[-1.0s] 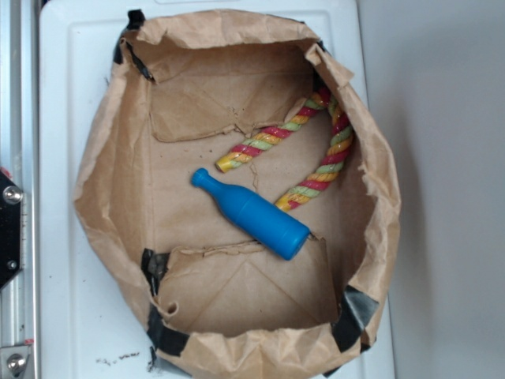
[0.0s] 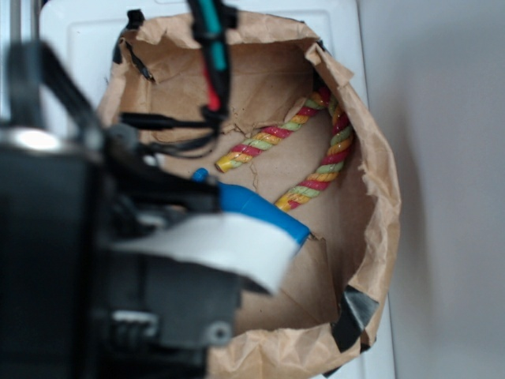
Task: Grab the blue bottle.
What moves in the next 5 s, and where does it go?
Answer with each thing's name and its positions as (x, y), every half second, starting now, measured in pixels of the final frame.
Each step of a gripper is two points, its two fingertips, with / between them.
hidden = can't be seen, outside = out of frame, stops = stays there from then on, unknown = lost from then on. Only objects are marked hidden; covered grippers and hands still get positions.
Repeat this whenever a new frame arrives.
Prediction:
black robot gripper: (130, 351)/(146, 186) (185, 297)/(214, 166) (224, 244)/(255, 146) (274, 223)/(311, 141) (243, 248)/(291, 155) (191, 278)/(250, 170) (138, 308)/(210, 186) (185, 269)/(241, 161) (220, 245)/(272, 150) (232, 254)/(282, 172) (246, 272)/(290, 193)

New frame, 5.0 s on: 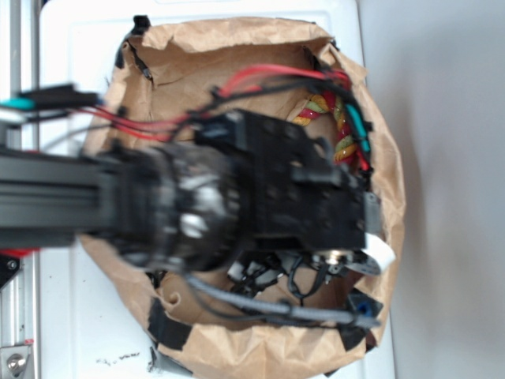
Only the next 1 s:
black robot gripper: (246, 272)/(290, 193) (245, 263)/(285, 200) (245, 286)/(280, 217)

